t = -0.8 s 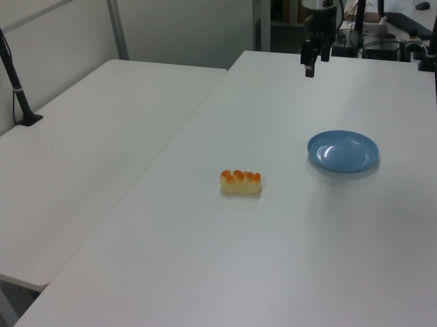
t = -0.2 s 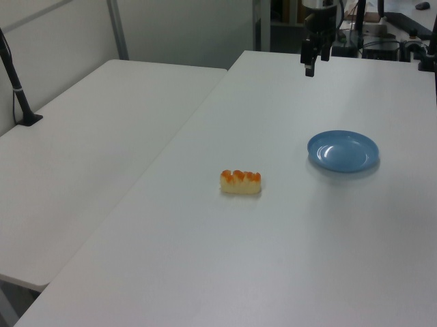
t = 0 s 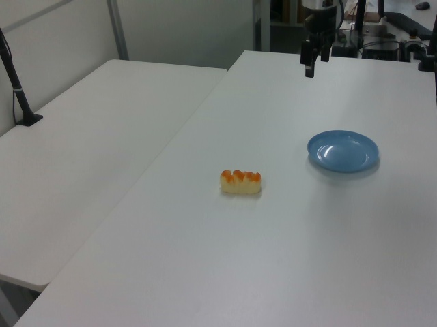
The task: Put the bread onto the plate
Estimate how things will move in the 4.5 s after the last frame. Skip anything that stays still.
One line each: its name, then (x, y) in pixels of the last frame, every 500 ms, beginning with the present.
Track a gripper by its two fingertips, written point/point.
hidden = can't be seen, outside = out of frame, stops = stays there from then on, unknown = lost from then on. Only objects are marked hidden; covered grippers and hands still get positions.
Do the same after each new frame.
yellow bread with orange top: (240, 183) (240, 183) (240, 183) (240, 183) (240, 182) (238, 172) (265, 158) (315, 136) (339, 144) (348, 146)
black robot gripper: (309, 76)/(324, 61) (285, 107)/(299, 90) (259, 149)/(271, 130) (239, 184)/(250, 165) (233, 192)/(243, 175) (230, 180)/(239, 167) (259, 165)/(268, 152) (310, 144)/(317, 132) (335, 152)/(339, 139) (339, 149)/(345, 133)

